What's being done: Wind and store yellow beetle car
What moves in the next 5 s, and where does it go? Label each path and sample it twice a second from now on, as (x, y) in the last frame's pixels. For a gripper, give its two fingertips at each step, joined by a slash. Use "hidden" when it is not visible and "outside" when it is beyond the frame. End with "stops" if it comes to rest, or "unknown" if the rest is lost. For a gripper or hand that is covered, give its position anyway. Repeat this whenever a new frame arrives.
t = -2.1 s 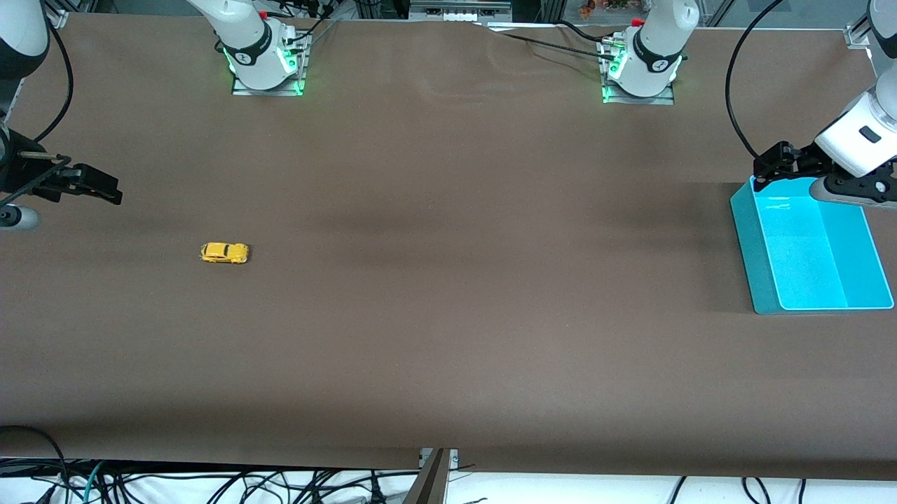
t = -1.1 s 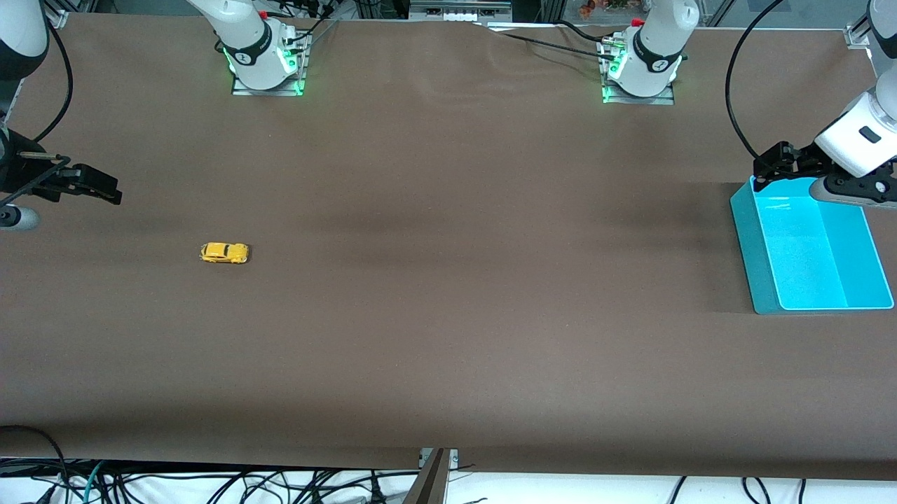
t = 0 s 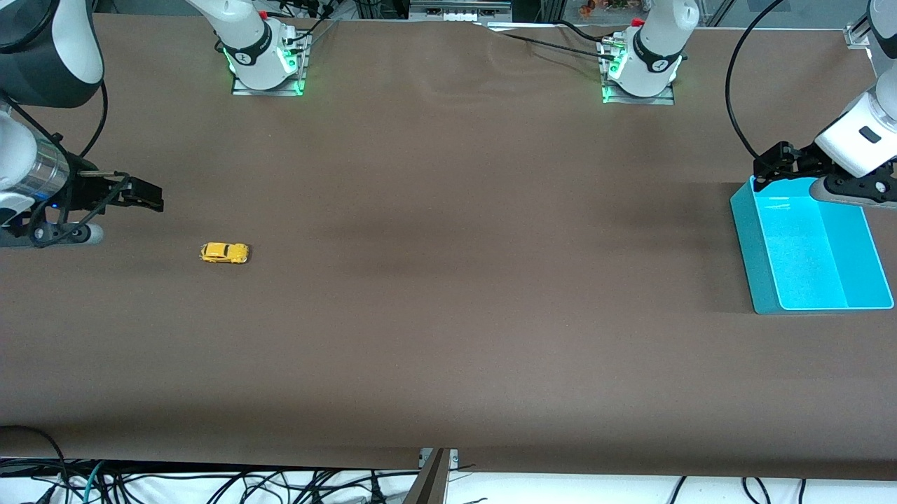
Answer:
yellow beetle toy car: (224, 253) (224, 253) (224, 253) (224, 253) (224, 253) (224, 253) (224, 253) (221, 253) (189, 251) (175, 251) (203, 253)
robot's right gripper: (105, 209)/(158, 206) (134, 239)/(174, 210) (179, 284)/(195, 243) (206, 289)/(214, 251) (216, 281)/(223, 246) (213, 272)/(219, 237) (218, 265)/(223, 236) (220, 260)/(223, 244) (181, 260)/(184, 244) (153, 258)/(157, 243) (153, 268)/(159, 239)

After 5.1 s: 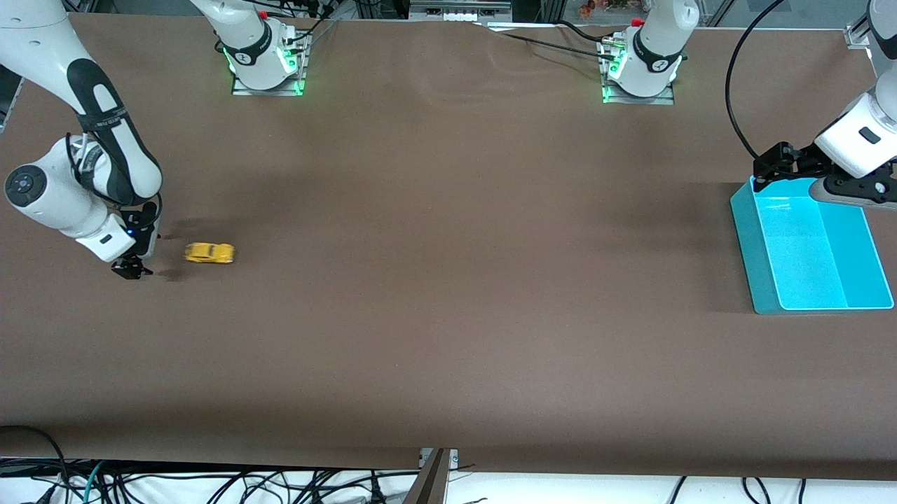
yellow beetle toy car: (209, 253) (365, 260) (536, 265) (637, 266) (690, 266) (698, 266) (698, 266) (699, 268) (707, 266) (740, 253) (773, 241)
robot's left gripper: (757, 187)/(815, 195) (757, 187)/(815, 195) (757, 187)/(815, 195) (757, 188)/(815, 196) (756, 193)/(807, 213) (731, 211)/(758, 247) (735, 249)/(745, 287) (694, 252)/(700, 287) (695, 265)/(697, 281) (739, 240)/(741, 260) (809, 215)/(809, 234)
robot's right gripper: (149, 272)/(156, 239) (150, 280)/(159, 246) (151, 295)/(172, 260) (183, 293)/(216, 267) (195, 277)/(234, 263) (139, 253)/(187, 242) (31, 221)/(87, 220) (40, 215)/(97, 213) stops

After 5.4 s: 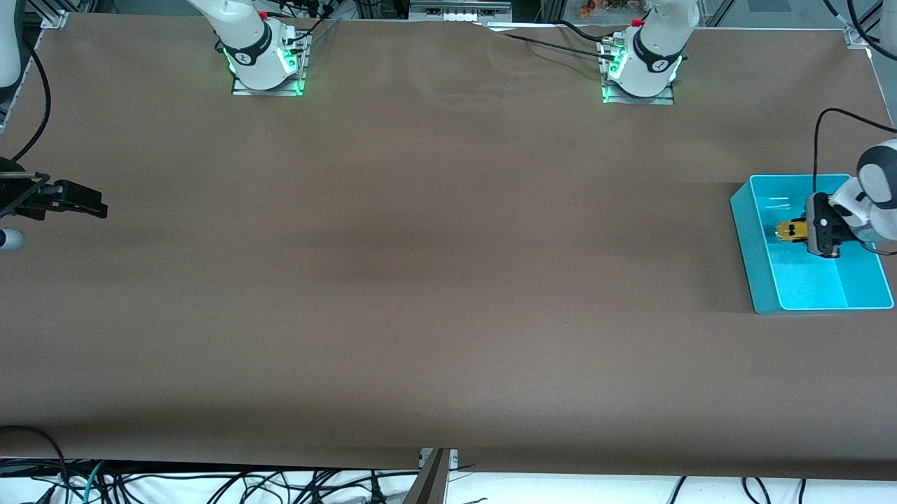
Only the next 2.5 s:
robot's left gripper: (794, 226)/(795, 244) (788, 227)/(791, 252) (816, 200)/(821, 241) (749, 190)/(777, 228) (702, 177)/(756, 192) (715, 177)/(768, 186)

